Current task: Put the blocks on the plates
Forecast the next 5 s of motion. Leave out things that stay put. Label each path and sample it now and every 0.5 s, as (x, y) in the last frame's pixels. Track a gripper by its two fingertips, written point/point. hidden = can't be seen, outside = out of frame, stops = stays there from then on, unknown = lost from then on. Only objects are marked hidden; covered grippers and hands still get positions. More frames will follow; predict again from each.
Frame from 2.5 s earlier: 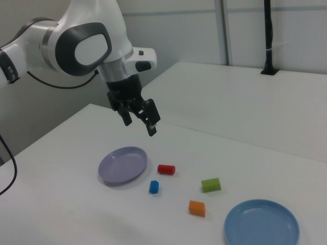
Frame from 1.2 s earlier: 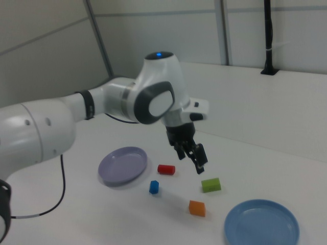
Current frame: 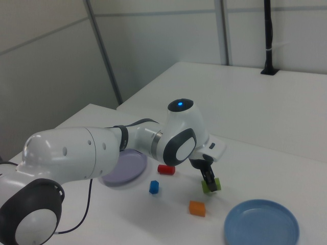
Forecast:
green rectangular block: (211, 185) (214, 184) (237, 197) (261, 210) (253, 216) (248, 219) stops
orange block: (197, 208) (197, 208) (197, 208) (197, 208) (197, 208) (197, 208) (197, 208) (197, 208) (206, 205) (215, 202) (224, 199)
gripper: (214, 191)/(211, 180) (217, 187)/(214, 181) (238, 192)/(234, 184) (264, 214)/(260, 205) (261, 220)/(257, 210) (257, 224)/(246, 201) (223, 200)/(204, 184) (207, 208)/(184, 199) (204, 213)/(187, 208) (205, 209)/(191, 205) (230, 206)/(215, 200)

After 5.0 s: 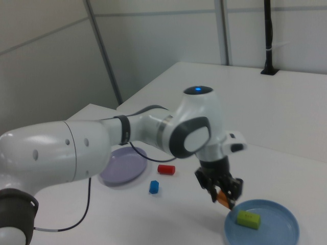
orange block: (224, 199) (236, 225) (242, 233) (246, 236) stops
red cylinder block: (166, 169) (166, 169) (166, 169) (166, 169) (166, 169) (166, 169) (166, 169) (160, 166) (150, 159) (140, 153) (135, 153)
gripper: (230, 206)/(215, 200) (248, 238)/(231, 230) (247, 239)/(225, 229) (218, 190)/(193, 183) (190, 174)/(167, 170) (180, 168)/(158, 165) (174, 167)/(153, 166) (176, 170)/(155, 169) (175, 169)/(160, 168) (157, 151)/(143, 150) (140, 155)/(127, 155)

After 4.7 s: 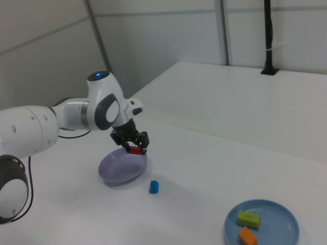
red cylinder block: (136, 150) (135, 156) (133, 162) (132, 168) stops
small blue block: (154, 187) (154, 187) (154, 187) (154, 187) (154, 187) (154, 186) (155, 186) (151, 183) (135, 174) (118, 164) (116, 164)
gripper: (145, 153)/(131, 152) (138, 158)/(124, 158) (137, 159)/(119, 160) (154, 159)/(133, 159) (170, 178)/(146, 180) (164, 183)/(141, 186) (164, 190)/(146, 192) (161, 185)/(151, 186) (142, 165)/(133, 166) (119, 163)/(112, 162) (126, 166)/(112, 164)

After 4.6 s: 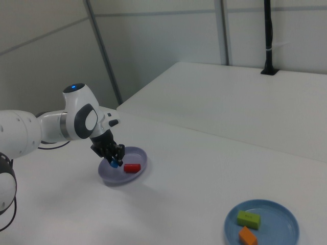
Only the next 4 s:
small blue block: (115, 162) (117, 164) (118, 166) stops
gripper: (121, 164)/(113, 163) (127, 165)/(110, 163) (139, 158)/(122, 154) (149, 159)/(131, 151) (165, 156)/(146, 145) (167, 148)/(147, 137) (163, 136)/(144, 125) (162, 135)/(141, 125) (160, 137)/(137, 128)

